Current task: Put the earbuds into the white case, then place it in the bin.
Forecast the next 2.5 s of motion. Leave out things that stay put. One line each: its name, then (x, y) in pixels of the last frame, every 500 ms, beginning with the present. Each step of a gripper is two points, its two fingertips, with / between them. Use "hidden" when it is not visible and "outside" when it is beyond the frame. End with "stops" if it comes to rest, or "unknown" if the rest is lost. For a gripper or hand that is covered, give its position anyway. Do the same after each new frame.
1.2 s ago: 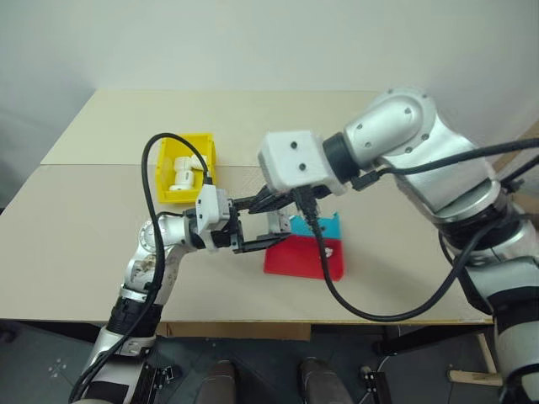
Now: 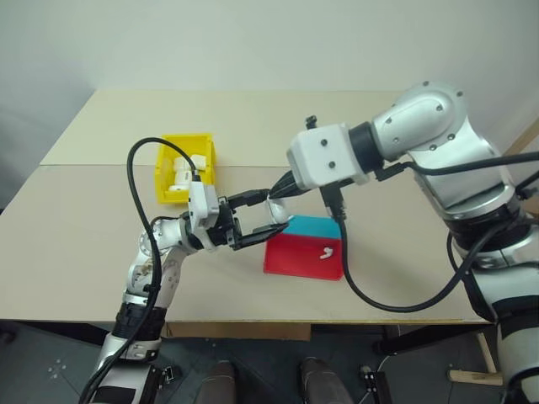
white earbud case: (277, 210) (255, 184) (191, 152) (182, 150) (195, 172) (201, 178)
left gripper: (270, 192)/(288, 225) (247, 171)/(270, 201) (181, 144)/(208, 163) (171, 142)/(196, 155) (185, 148)/(215, 165) (203, 180)/(227, 212)
right gripper: (269, 195)/(270, 198) (273, 187)/(273, 190) (290, 173)/(290, 176) (299, 182)/(299, 184) (310, 181)/(310, 183) (335, 201)/(335, 204)

